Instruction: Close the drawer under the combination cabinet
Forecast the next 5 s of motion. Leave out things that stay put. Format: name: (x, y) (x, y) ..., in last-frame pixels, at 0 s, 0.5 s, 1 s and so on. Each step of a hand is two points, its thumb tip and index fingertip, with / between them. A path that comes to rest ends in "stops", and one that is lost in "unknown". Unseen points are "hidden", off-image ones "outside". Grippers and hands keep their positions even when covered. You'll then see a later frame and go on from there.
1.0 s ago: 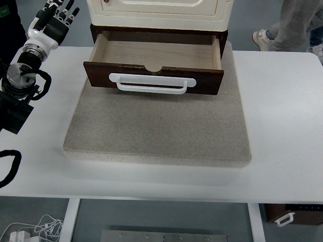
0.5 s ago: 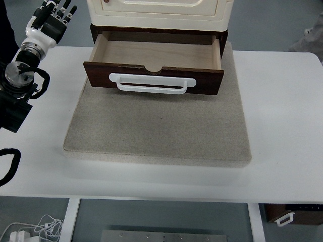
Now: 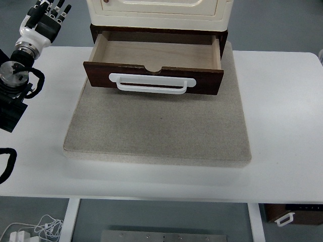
dark wooden drawer with white handle: (154, 63) (154, 63) (154, 63) (154, 63) (154, 63) (154, 63) (154, 63) (154, 63) (154, 63) (155, 61) (156, 56)
black and white robot hand: (46, 3)/(48, 0) outside outside outside outside (183, 41)/(203, 22) (181, 148)/(219, 105) (161, 154)/(191, 121) (152, 148)/(177, 119) (153, 136)/(175, 107) (152, 124)/(171, 97)

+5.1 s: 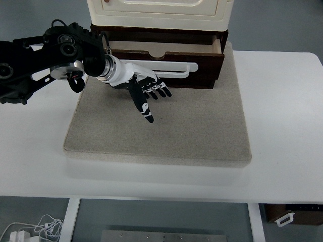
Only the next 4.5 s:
dark wooden drawer with white handle: (156, 55) (157, 49) (158, 47) stops
black and white robot hand: (152, 122)/(171, 96) (152, 103)/(166, 78) (150, 96)/(163, 71) (155, 86)/(169, 56) (176, 66)/(198, 33) outside outside outside outside outside

